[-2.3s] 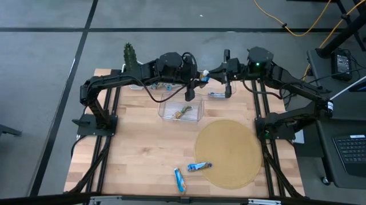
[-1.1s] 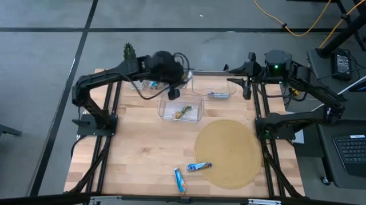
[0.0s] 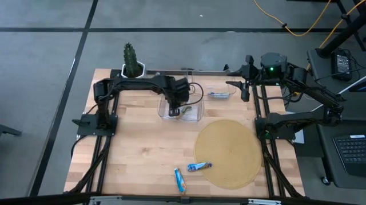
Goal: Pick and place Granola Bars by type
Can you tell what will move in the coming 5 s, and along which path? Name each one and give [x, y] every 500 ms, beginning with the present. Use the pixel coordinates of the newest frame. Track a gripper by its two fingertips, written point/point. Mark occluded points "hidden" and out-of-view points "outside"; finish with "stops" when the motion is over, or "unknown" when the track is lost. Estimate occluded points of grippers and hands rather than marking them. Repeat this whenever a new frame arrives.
blue and gold granola bar: [178, 105] [178, 110] stops
robot's left gripper: [179, 105]/[179, 106] [178, 108]/[178, 110] [175, 105]/[175, 110] [175, 89]/[176, 95] [171, 84]/[172, 91] [168, 90]/[169, 96] [169, 90]/[169, 96] [169, 89]/[169, 95] [170, 89]/[171, 95] [173, 90]/[175, 97] [174, 92]/[175, 98]
robot's right gripper: [226, 82]/[227, 76] [226, 82]/[227, 76] [228, 86]/[228, 79] [233, 114]/[230, 107] [224, 133]/[220, 127] [218, 150]/[214, 145] [210, 157]/[207, 149] [212, 160]/[209, 150] [209, 168]/[207, 158] [208, 169]/[206, 159] [208, 163]/[207, 161]

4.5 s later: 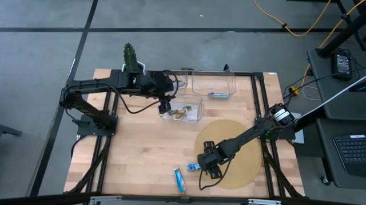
blue and brown granola bar: [200, 166] [200, 165] [210, 141] [216, 120] [221, 92] [217, 85] [214, 78] [213, 80] [212, 83] stops
robot's left gripper: [173, 90]/[175, 97] [174, 92]/[175, 98] [173, 91]/[175, 98] [176, 90]/[178, 96] [180, 85]/[182, 91] [179, 71]/[182, 77] [179, 70]/[182, 76] [183, 75]/[186, 80] [185, 78]/[187, 83] [184, 78]/[187, 84] [167, 111]/[164, 117]
robot's right gripper: [208, 169]/[206, 159] [208, 163]/[207, 161] [220, 140]/[220, 140] [223, 123]/[223, 122] [233, 87]/[234, 87] [228, 69]/[228, 69] [221, 73]/[221, 73] [219, 77]/[219, 77] [218, 82]/[218, 82] [219, 82]/[220, 80] [222, 71]/[223, 68]

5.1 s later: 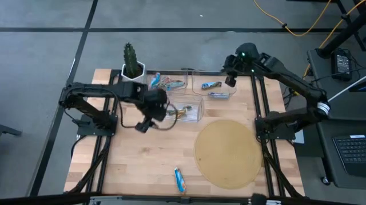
blue and orange granola bar: [180, 179] [180, 179] [180, 179] [180, 179] [180, 179] [181, 181] [181, 182] [180, 182] [188, 152] [191, 118] [183, 92]
robot's left gripper: [162, 119]/[159, 125] [159, 145]/[155, 148] [166, 157]/[162, 160] [179, 165]/[173, 171] [178, 164]/[171, 170] [181, 167]/[175, 173] [179, 170]/[176, 173] [175, 172]/[175, 172] [181, 147]/[181, 147] [179, 112]/[179, 112] [169, 91]/[169, 91]
robot's right gripper: [222, 70]/[223, 67] [219, 88]/[220, 85] [219, 104]/[219, 100] [223, 110]/[223, 106] [226, 109]/[226, 105] stops

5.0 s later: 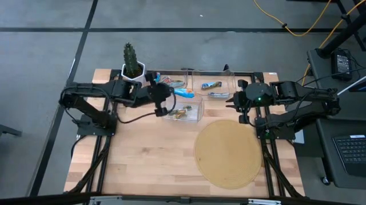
blue and orange granola bar: [183, 92] [181, 98] [178, 102] stops
robot's left gripper: [169, 91]/[169, 91] [170, 90]/[170, 90] [168, 96]/[168, 97] [170, 89]/[171, 95] [164, 104]/[164, 104] [148, 105]/[148, 105] [146, 108]/[146, 108] [147, 116]/[147, 116] stops
robot's right gripper: [227, 106]/[226, 103] [223, 105]/[223, 101] [224, 100]/[224, 96] [225, 95]/[226, 91] [231, 99]/[231, 97] [233, 102]/[233, 102] [232, 107]/[232, 107] [230, 117]/[230, 117] stops

